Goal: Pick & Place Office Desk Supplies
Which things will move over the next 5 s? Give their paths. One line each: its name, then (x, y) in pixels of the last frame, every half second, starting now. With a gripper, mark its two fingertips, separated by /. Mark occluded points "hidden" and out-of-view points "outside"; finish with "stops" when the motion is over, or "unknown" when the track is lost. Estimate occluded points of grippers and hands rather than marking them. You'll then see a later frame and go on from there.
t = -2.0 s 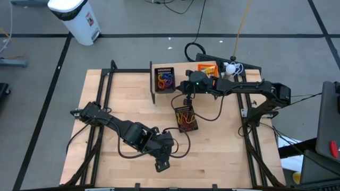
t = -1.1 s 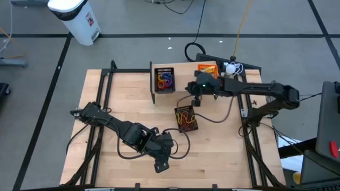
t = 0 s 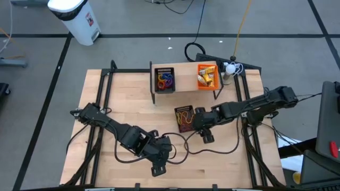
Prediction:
black basket with yellow and red rubber bands: (186, 118) (186, 118) (186, 118) (186, 118) (189, 115) (195, 111) (195, 105) (195, 105) (192, 102) (192, 99) (190, 98)
robot's right gripper: (197, 133)/(195, 126) (192, 136)/(190, 128) (191, 135)/(189, 128) (190, 133)/(189, 128) (194, 128)/(194, 128) (198, 125)/(198, 125) (198, 119)/(198, 119) (197, 121)/(197, 121) (195, 117)/(195, 117) (196, 113)/(196, 113) (193, 113)/(193, 113)

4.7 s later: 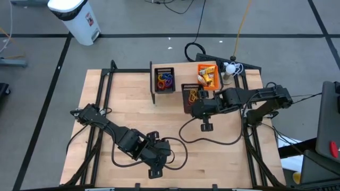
black basket with yellow and red rubber bands: (192, 98) (189, 98) (187, 97) (187, 95) (188, 92) (188, 88) (187, 86) (187, 82) (186, 80) (185, 78) (185, 77)
robot's right gripper: (195, 114)/(195, 114) (192, 113)/(192, 113) (190, 111)/(190, 111) (189, 110)/(189, 110) (189, 106)/(189, 106) (189, 102)/(189, 102) (190, 100)/(190, 100) (189, 95)/(189, 95) (188, 93)/(188, 93) (187, 91)/(187, 91) (187, 89)/(187, 89)

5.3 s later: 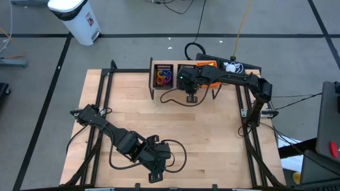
robot's left gripper: (164, 156)/(166, 168) (164, 156)/(166, 168) (164, 156)/(166, 168) (164, 157)/(165, 169) (165, 159)/(165, 171) (152, 169)/(151, 184) (169, 169)/(168, 182) (162, 156)/(156, 165) (164, 146)/(159, 155) (165, 134)/(162, 143) (165, 135)/(162, 143)
robot's right gripper: (187, 89)/(187, 89) (187, 93)/(188, 86) (187, 93)/(188, 85) (189, 95)/(189, 86) (199, 123)/(197, 112) (217, 164)/(212, 152) (226, 168)/(220, 157) (224, 158)/(219, 150) (226, 158)/(220, 150) (237, 168)/(229, 161) (230, 162)/(224, 155)

